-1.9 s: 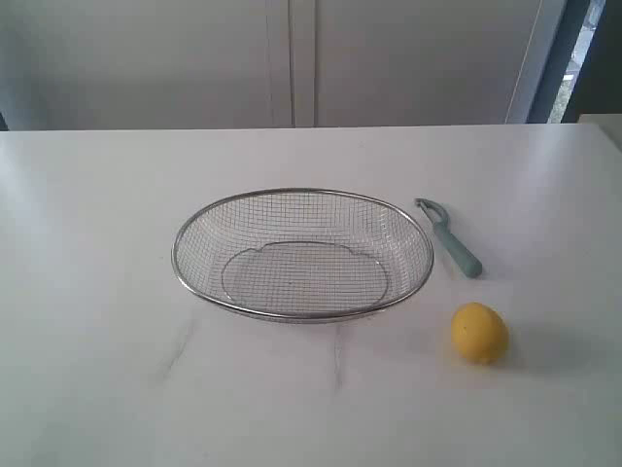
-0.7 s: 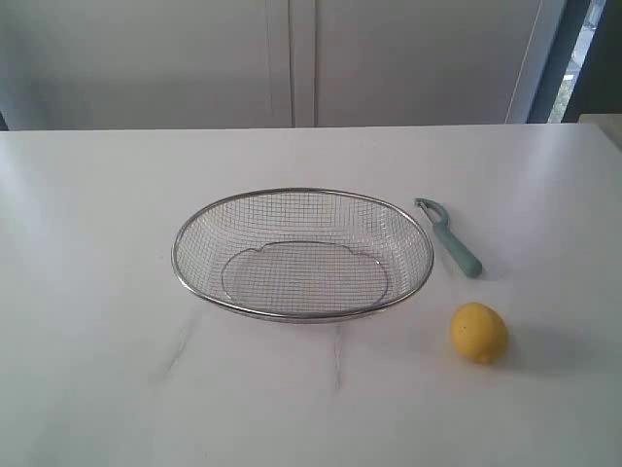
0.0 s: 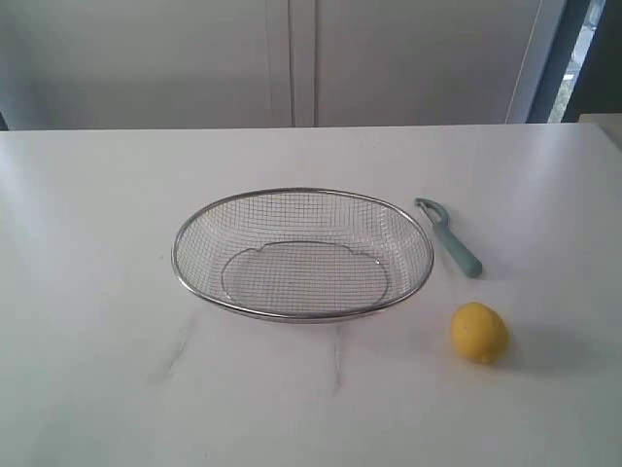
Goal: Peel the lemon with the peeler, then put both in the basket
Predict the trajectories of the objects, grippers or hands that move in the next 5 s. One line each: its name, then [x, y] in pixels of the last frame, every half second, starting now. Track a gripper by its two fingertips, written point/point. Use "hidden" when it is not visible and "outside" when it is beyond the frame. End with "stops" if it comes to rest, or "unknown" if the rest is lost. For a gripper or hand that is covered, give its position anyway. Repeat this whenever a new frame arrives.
robot's right gripper: outside outside outside outside outside outside outside outside [557, 232]/[558, 232] [511, 185]/[511, 185] [471, 203]/[490, 193]

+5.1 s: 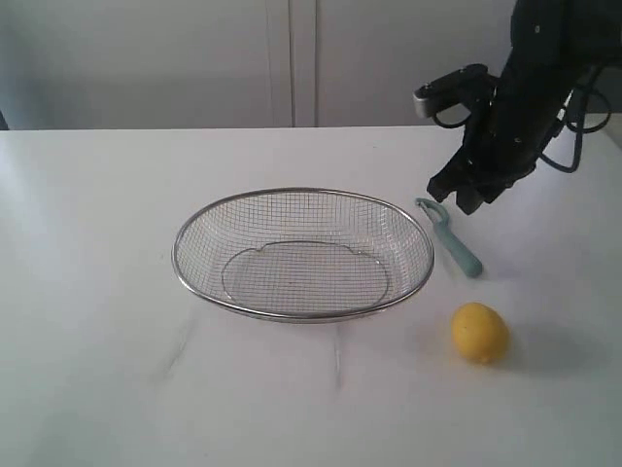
teal peeler: [450, 238] [450, 238] [450, 238] [450, 238] [450, 238] [448, 239] [467, 189] [495, 161] [523, 146] [542, 169] [579, 195]
robot's right gripper: [467, 207]/[487, 196] [463, 230]/[482, 222] [453, 241]/[474, 232] [447, 262]/[472, 252] [446, 264]/[471, 255] [452, 262]/[470, 256] [469, 212]/[489, 206] [496, 182]/[519, 176] [530, 176]/[556, 169] [538, 204]/[567, 198] [583, 248]/[616, 240]

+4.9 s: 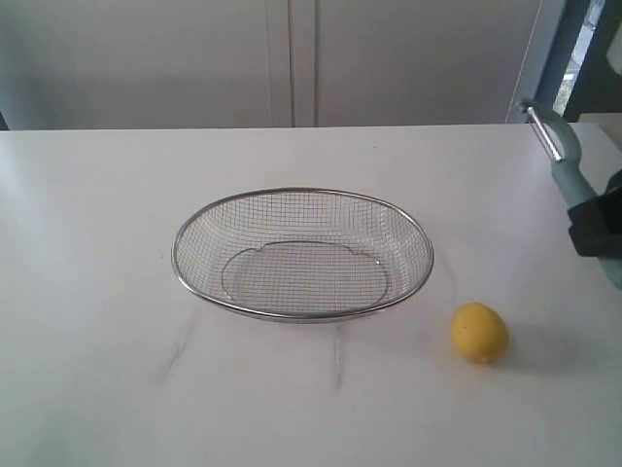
teal peeler: [578, 194] [581, 199] [582, 201] [582, 201] [582, 201] [582, 201] [582, 201] [581, 188] [581, 184] stops
robot's left gripper: outside outside outside outside outside outside outside outside outside [129, 288]/[132, 290] [277, 292]/[280, 295]

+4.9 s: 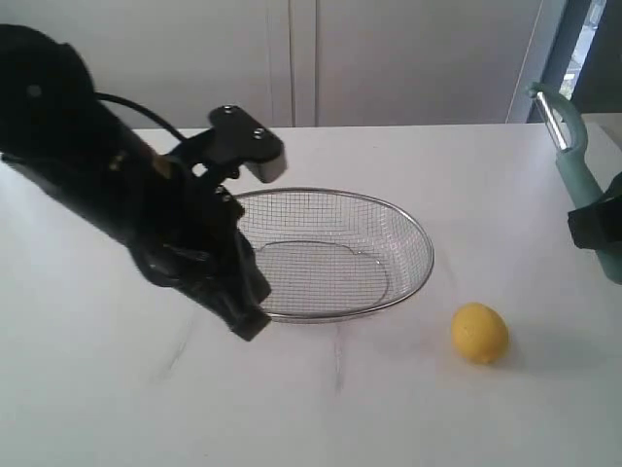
teal peeler: [581, 183] [602, 182] hidden hidden hidden hidden hidden hidden hidden hidden hidden
yellow lemon: [479, 333] [479, 333] [479, 333] [479, 333] [479, 333] [479, 333] [480, 335] [481, 338] [479, 339] [447, 332] [427, 309]
robot's left gripper: [250, 291]/[253, 294] [362, 284]/[365, 287] [452, 335]/[454, 339] [499, 268]/[503, 359] [501, 277]/[505, 377] [486, 278]/[494, 373] [482, 289]/[491, 383] [482, 290]/[491, 384] [478, 309]/[485, 375] [464, 295]/[478, 363] [395, 277]/[409, 344]
robot's right gripper: [578, 233]/[611, 226] [599, 232]/outside outside outside outside stops

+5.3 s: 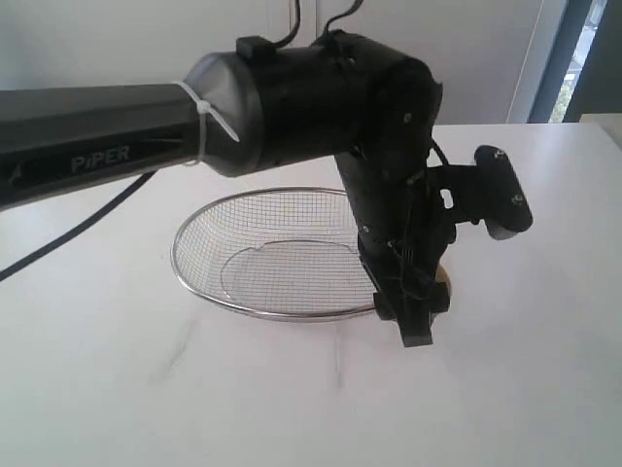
teal peeler: hidden hidden hidden hidden hidden [533, 140] [473, 150] [411, 175] [343, 212] [294, 231] [284, 246]
yellow lemon: [418, 286] [425, 262] [388, 246] [287, 224] [177, 226] [130, 243] [143, 240] [161, 237] [170, 232] [173, 229] [176, 229]
robot's left gripper: [404, 255]/[421, 324] [413, 230]/[432, 304] [380, 216]/[396, 297] [284, 188]/[299, 268] [150, 183]/[166, 264] [122, 206]/[145, 282] [131, 210]/[158, 283] [148, 210]/[179, 279] [155, 208]/[188, 276] [157, 205]/[192, 270] [160, 206]/[196, 270]
robot's right gripper: outside outside outside outside outside [516, 179]/[545, 176] [459, 199]/[484, 186] [418, 217]/[442, 204] [353, 263]/[376, 249] [298, 292]/[323, 277] [289, 301]/[314, 287]

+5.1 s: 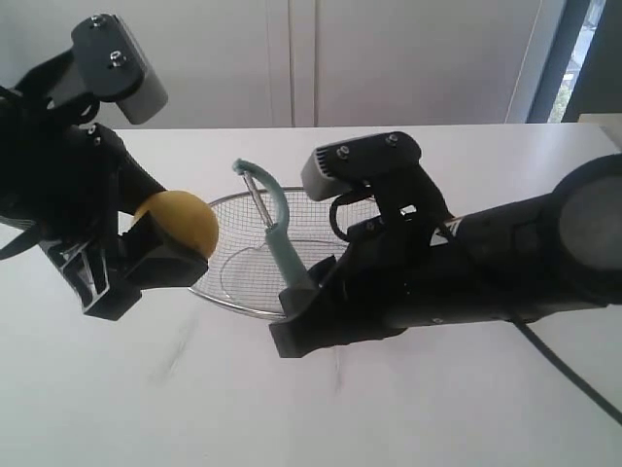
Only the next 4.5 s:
teal peeler: [284, 248] [267, 247] [256, 258] [249, 262] [249, 246] [251, 225] [250, 225] [250, 247] [250, 256] [251, 234]
robot's right gripper: [287, 305]/[313, 291] [270, 302]/[296, 287] [269, 312]/[294, 298] [253, 317]/[279, 301] [251, 314]/[278, 298] [252, 283]/[280, 266] [255, 283]/[283, 265] [257, 297]/[283, 279] [258, 315]/[284, 298] [257, 299]/[283, 280]

